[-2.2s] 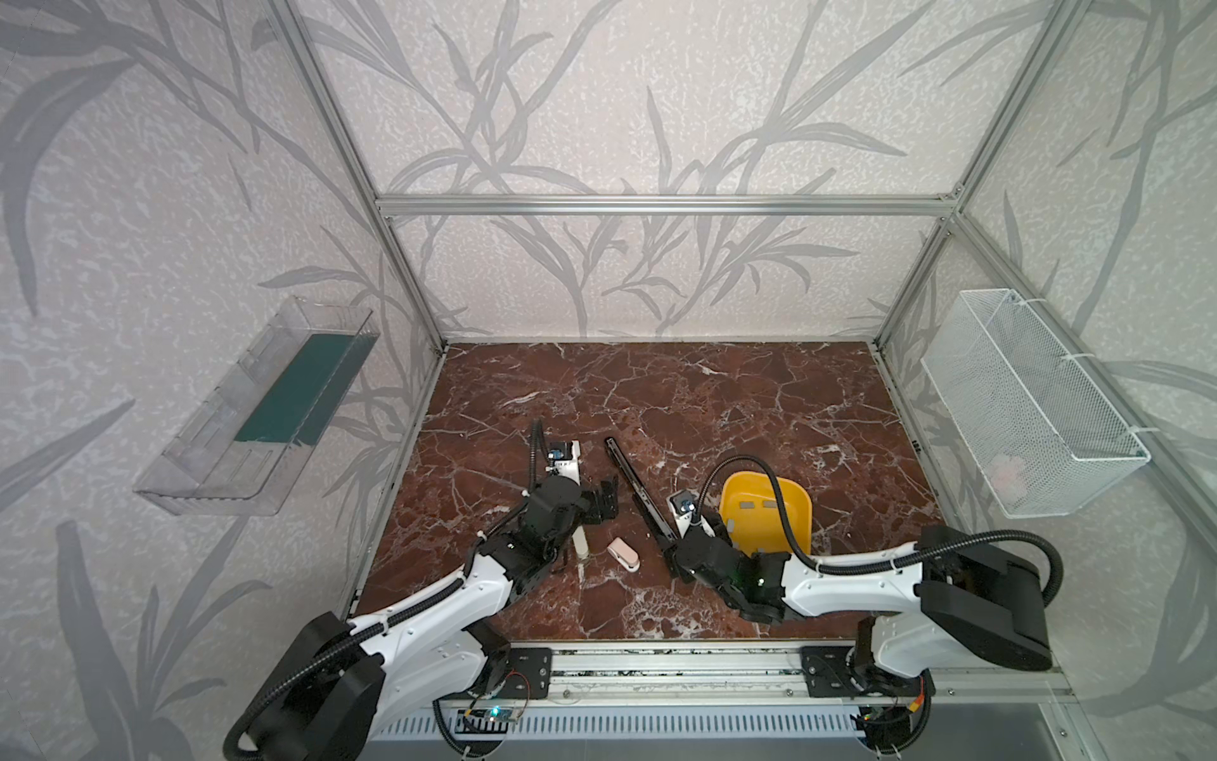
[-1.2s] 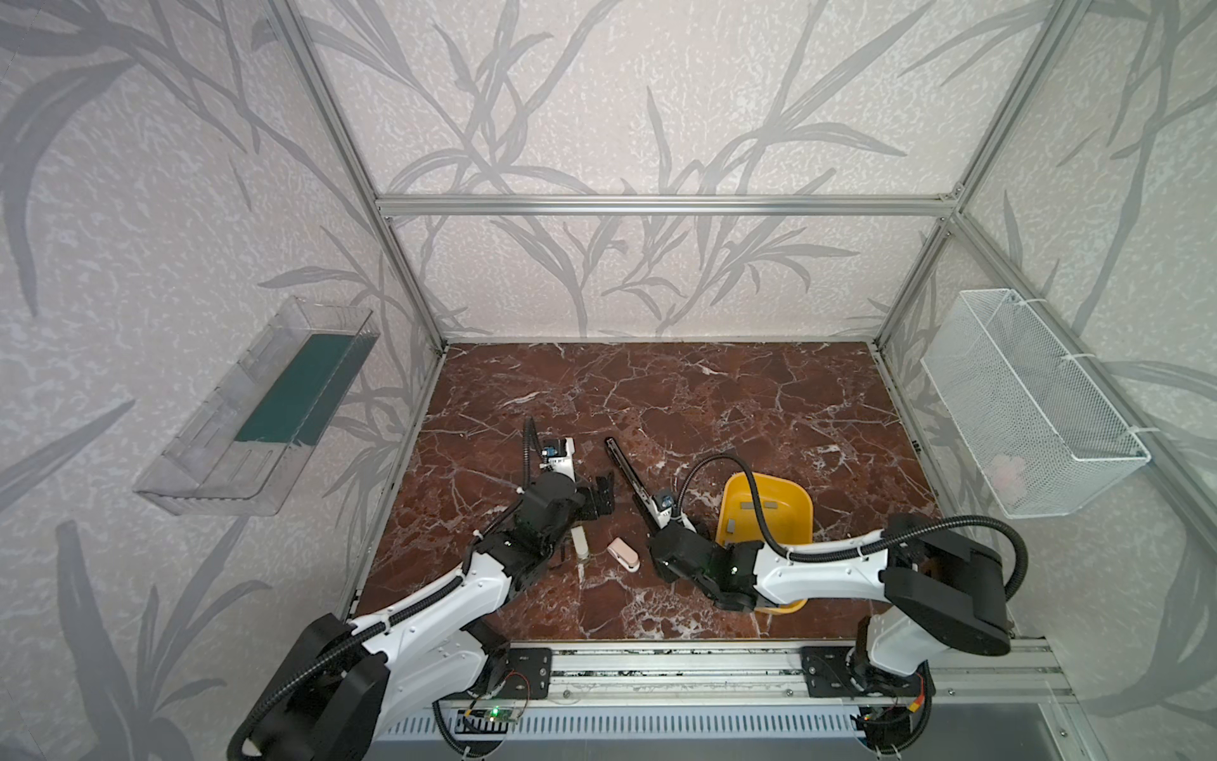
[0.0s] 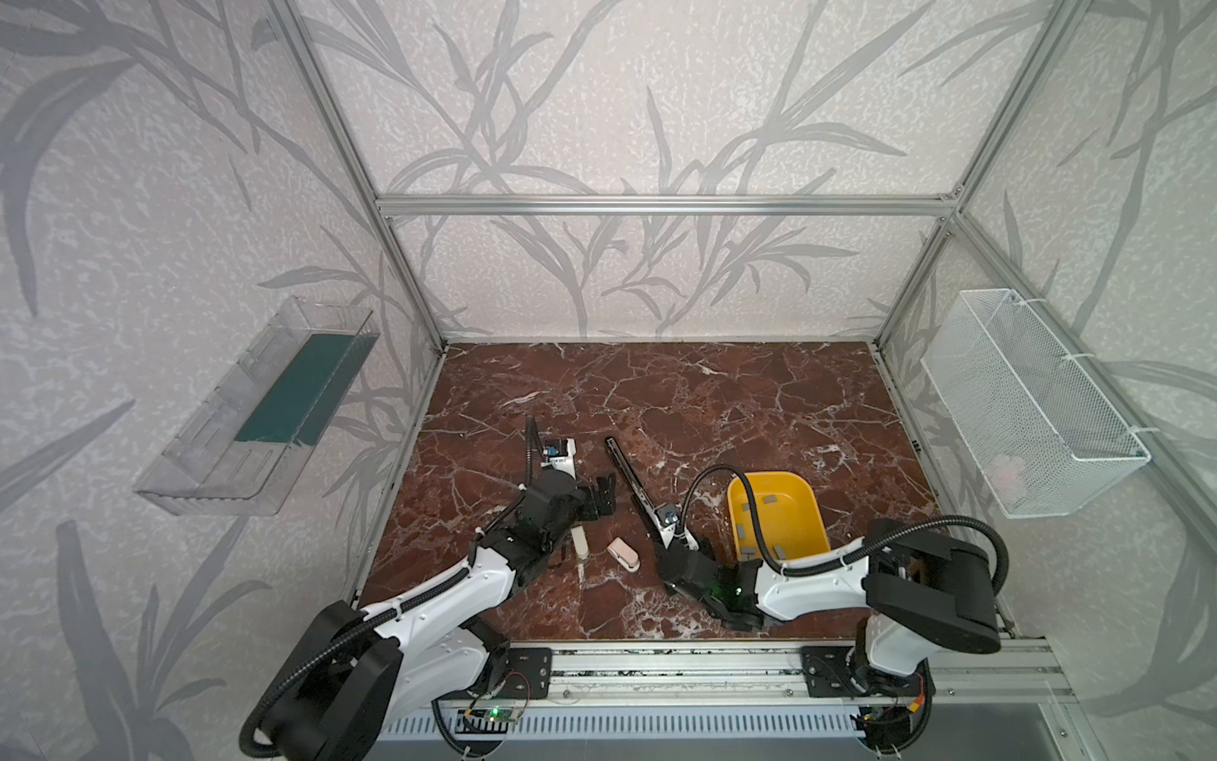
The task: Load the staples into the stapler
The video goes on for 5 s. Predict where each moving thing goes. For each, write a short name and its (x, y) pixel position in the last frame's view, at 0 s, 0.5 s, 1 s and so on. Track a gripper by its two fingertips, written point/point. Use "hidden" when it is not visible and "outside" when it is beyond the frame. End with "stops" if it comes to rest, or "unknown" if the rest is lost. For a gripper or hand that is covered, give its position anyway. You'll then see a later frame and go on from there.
black stapler: (643, 504) (641, 503) (641, 499) (641, 497) (639, 501) (636, 506) (634, 511) (640, 519) (646, 526) stops
robot's left gripper: (569, 477)/(613, 474) (574, 474)/(614, 470) (584, 473)/(622, 467) (608, 480)/(641, 472) (622, 458)/(647, 448) (621, 452)/(642, 443) (622, 466)/(643, 461) (632, 463)/(656, 466) (636, 465)/(661, 472) stops

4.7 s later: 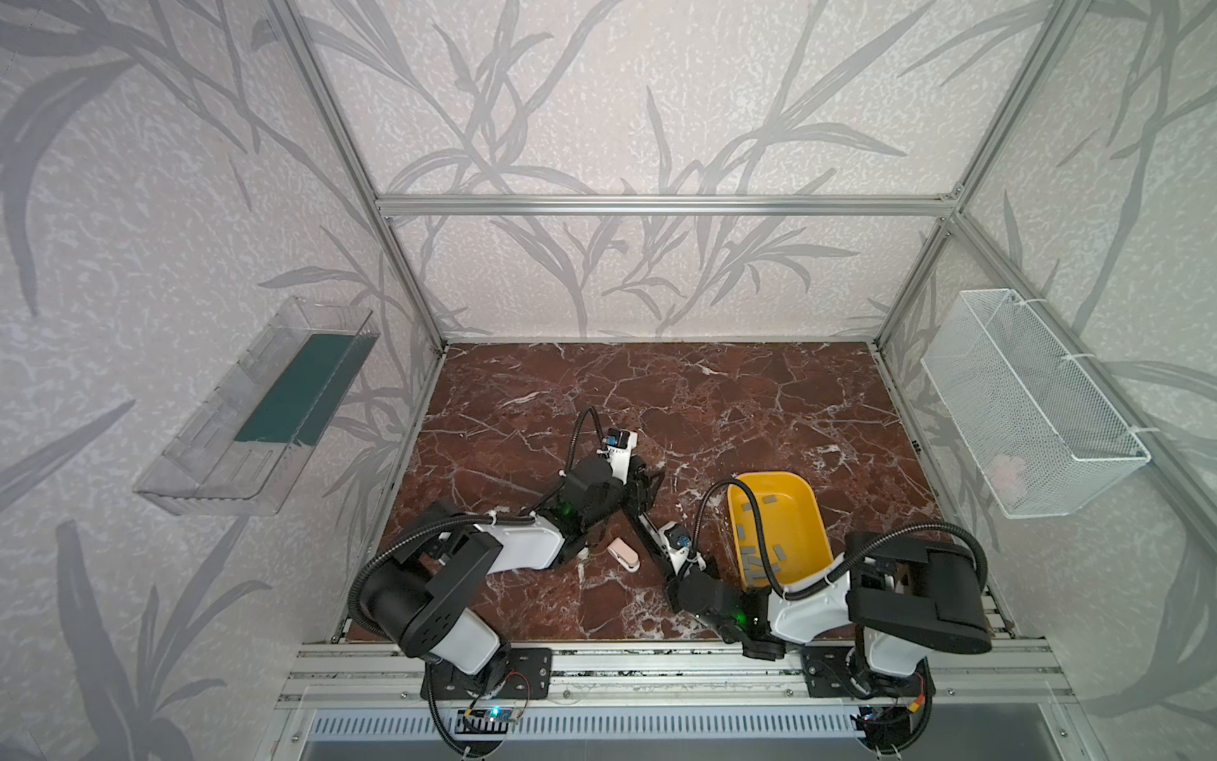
robot's left gripper: (639, 465)/(664, 474) (641, 465)/(665, 475) (644, 483)/(674, 506) (651, 490)/(683, 524) (646, 495)/(677, 535) (629, 480)/(666, 511) (634, 485)/(665, 508) (642, 483)/(668, 503) stops

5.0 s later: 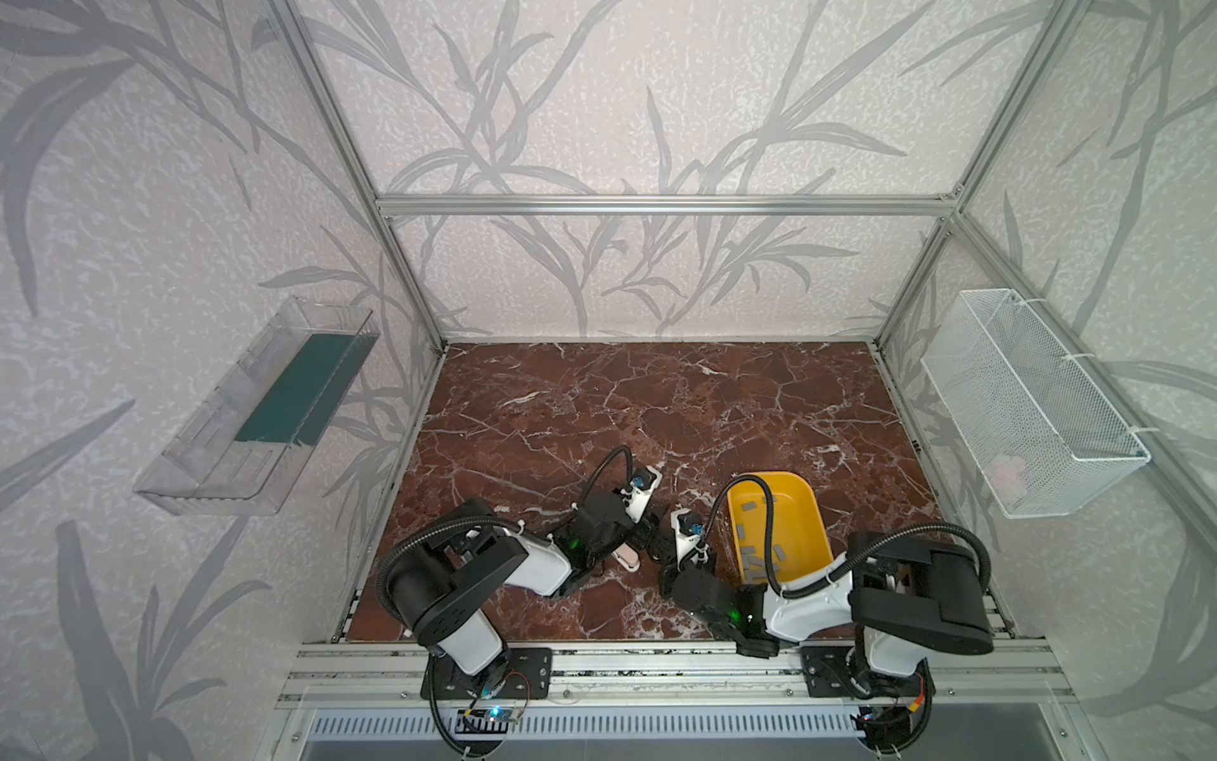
yellow plastic tray: (782, 535) (782, 535) (782, 535) (771, 533) (760, 532) (749, 530) (737, 528) stops
robot's left gripper: (647, 488)/(668, 505) (641, 485)/(664, 503) (566, 463)/(615, 472) (537, 474)/(590, 476) (533, 476)/(585, 477) (529, 477)/(581, 477) (518, 465)/(571, 464) (461, 464)/(515, 450) (469, 464)/(517, 455) (471, 446)/(519, 437) (472, 447)/(520, 439)
robot's right gripper: (658, 542)/(665, 539) (654, 544)/(670, 537) (692, 521)/(723, 511) (722, 546)/(750, 540) (691, 540)/(708, 535) (663, 530)/(708, 515) (705, 465)/(758, 453) (815, 446)/(867, 454) (790, 440)/(838, 439) stops

